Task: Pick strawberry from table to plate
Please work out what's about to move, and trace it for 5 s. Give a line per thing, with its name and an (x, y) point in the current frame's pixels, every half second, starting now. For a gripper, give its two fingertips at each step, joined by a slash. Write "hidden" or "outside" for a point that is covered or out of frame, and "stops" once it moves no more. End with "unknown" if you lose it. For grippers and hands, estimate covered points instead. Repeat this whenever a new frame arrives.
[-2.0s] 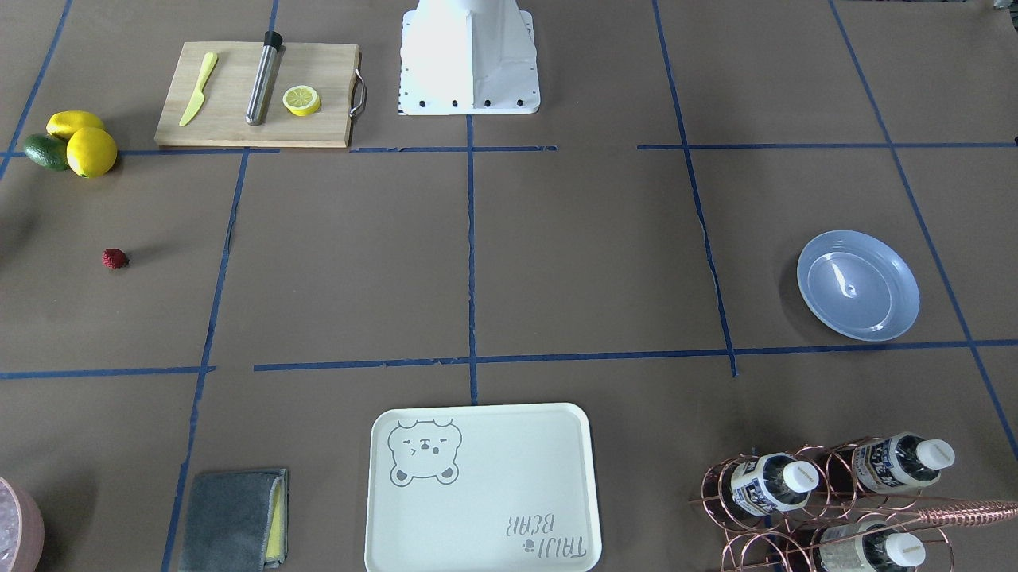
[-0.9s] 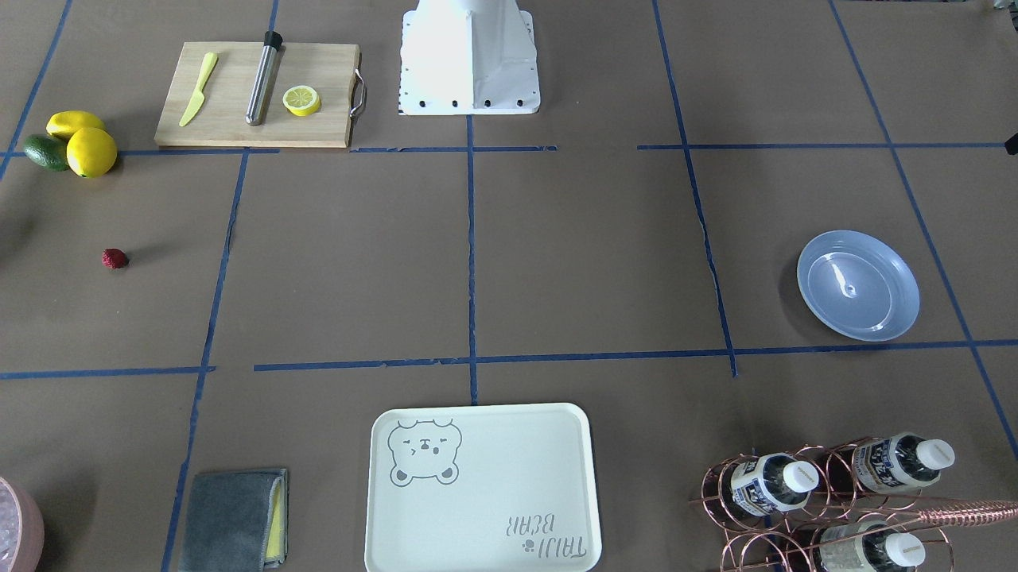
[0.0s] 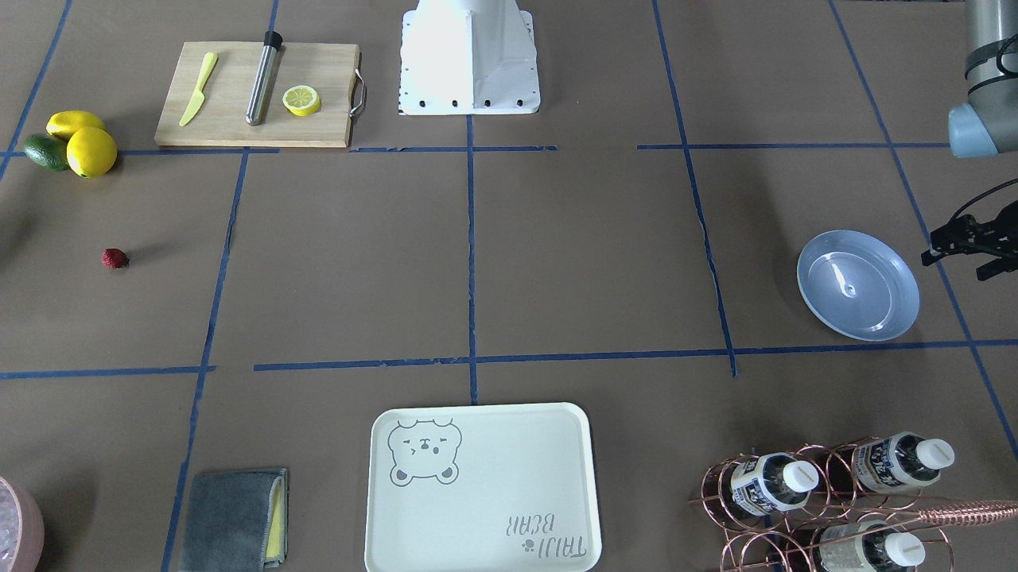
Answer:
blue plate: (857, 286) (857, 286) (842, 283) (824, 280) (806, 277) (692, 263) (577, 248) (484, 236) (470, 234) stops
robot's left gripper: (980, 272)/(927, 257) (958, 284)/(906, 270) (936, 283)/(890, 270) (913, 284)/(892, 278) (877, 283)/(874, 282) (779, 276)/(776, 275) (585, 235)/(583, 235) (534, 230)/(532, 230) (528, 232)/(526, 232) (523, 231)/(521, 231) (523, 230)/(515, 228)

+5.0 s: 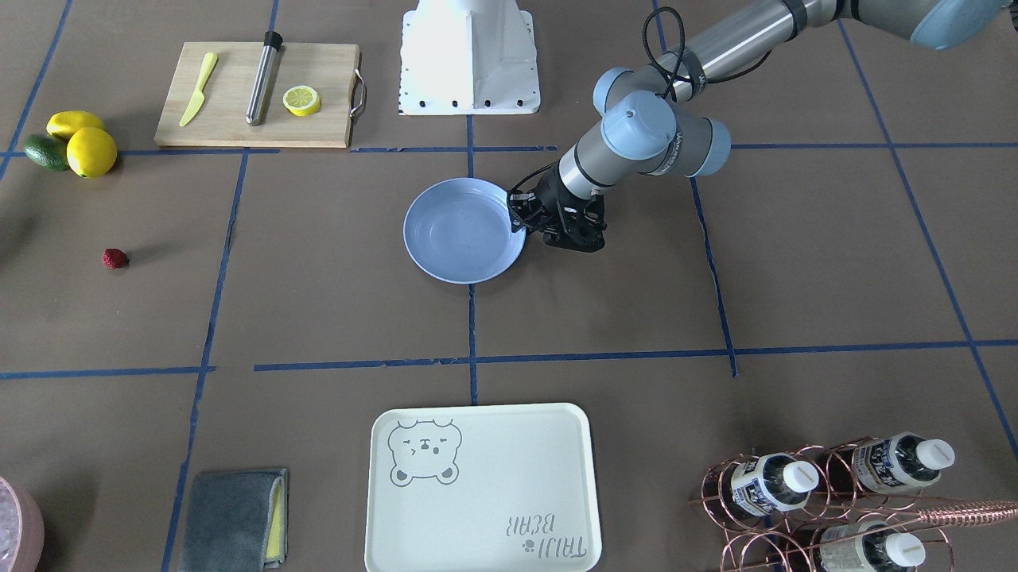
red strawberry: (115, 257) (115, 257) (115, 257) (115, 257) (115, 257) (115, 257) (115, 257) (115, 257) (117, 256) (119, 254) (245, 226)
robot's left gripper: (522, 230)/(516, 228) (540, 231)/(508, 224) (568, 216)/(536, 207) (571, 216)/(538, 206) stops
robot's right gripper: outside (26, 170)/outside (113, 200)/(57, 209) (152, 215)/(96, 221) (148, 244)/(91, 247) (150, 251)/(94, 255) (149, 254)/(98, 257) (144, 258)/(93, 261) (138, 261)/(98, 263) (134, 260)/(113, 262) (233, 231)/(215, 233)

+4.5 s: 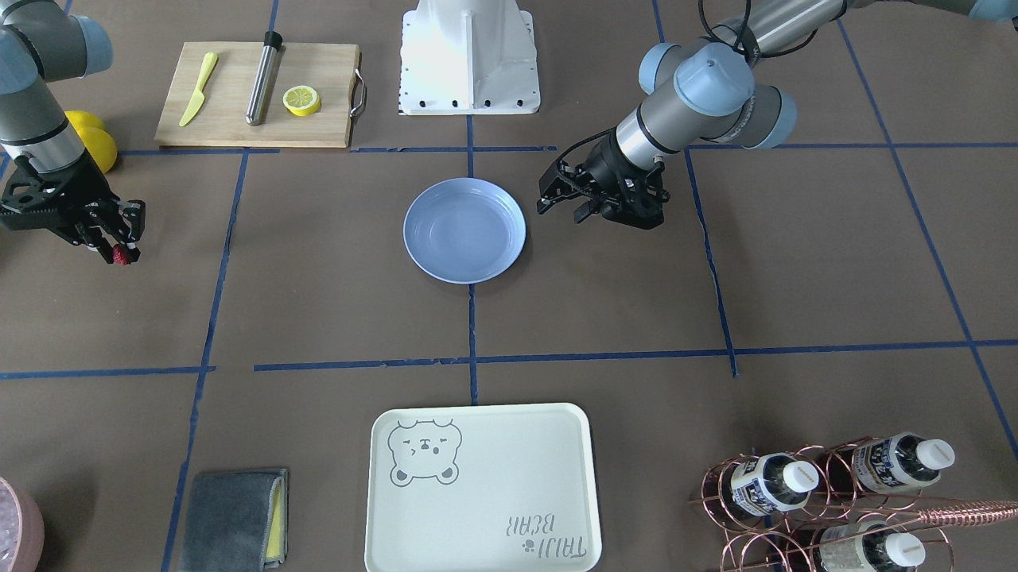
red strawberry: (119, 254) (255, 224) (391, 194) (461, 196) (461, 212) (460, 219) stops
robot's left gripper: (574, 218)/(539, 209) (581, 218)/(546, 208) (631, 217)/(597, 206) (647, 214)/(613, 203) (645, 213)/(610, 203) (644, 213)/(609, 202) (644, 213)/(609, 202) (649, 214)/(614, 203) (702, 221)/(666, 210) (844, 225)/(803, 210) (1006, 213)/(954, 199)
robot's right gripper: (136, 259)/(116, 261) (247, 228)/(230, 230) (405, 192)/(389, 194) (474, 204)/(457, 202) (473, 221)/(457, 219) (470, 228)/(454, 225) (471, 230)/(448, 226) (466, 216)/(418, 209) (323, 193)/(268, 188) (127, 202)/(59, 207) outside

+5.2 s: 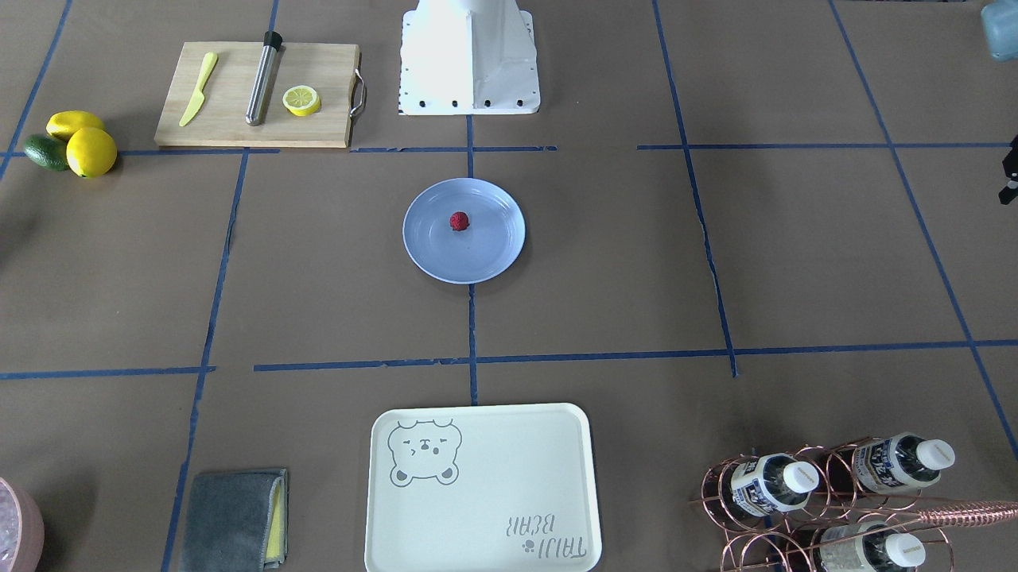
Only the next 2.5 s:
robot's left gripper: outside/(1007, 197) outside outside outside/(1006, 175) outside/(995, 166) outside/(1003, 164)

